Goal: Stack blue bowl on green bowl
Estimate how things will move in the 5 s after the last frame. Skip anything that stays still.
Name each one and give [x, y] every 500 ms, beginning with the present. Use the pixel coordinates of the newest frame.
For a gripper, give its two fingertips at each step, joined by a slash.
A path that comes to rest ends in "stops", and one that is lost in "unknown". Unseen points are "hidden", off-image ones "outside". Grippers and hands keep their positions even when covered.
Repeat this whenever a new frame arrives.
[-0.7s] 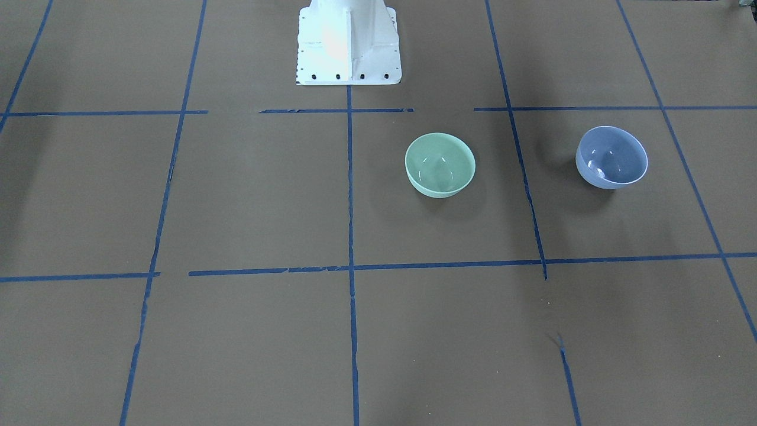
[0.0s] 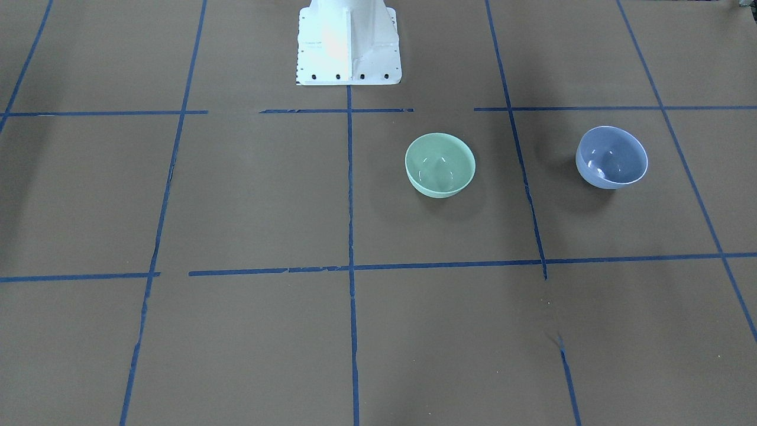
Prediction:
blue bowl: [612, 157] [612, 157] [612, 157] [608, 156] [597, 152] [575, 149] [482, 150] [458, 154] [448, 158] [443, 161] [441, 163]
black robot gripper: outside outside outside [631, 162]/[662, 162] [624, 155]/[641, 155] [606, 147]/[610, 148] [509, 142]/[512, 143] [485, 144]/[488, 144] [472, 147]/[483, 144] [466, 151]/[487, 143] [499, 149]/[529, 142]

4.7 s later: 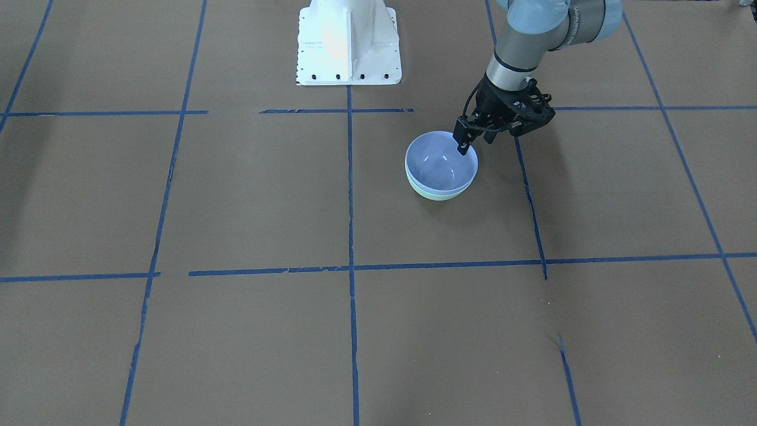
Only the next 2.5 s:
black robot gripper: [462, 153]/[488, 142] [534, 145]/[569, 142] [606, 137]/[650, 142] [658, 131]/[707, 142] outside outside

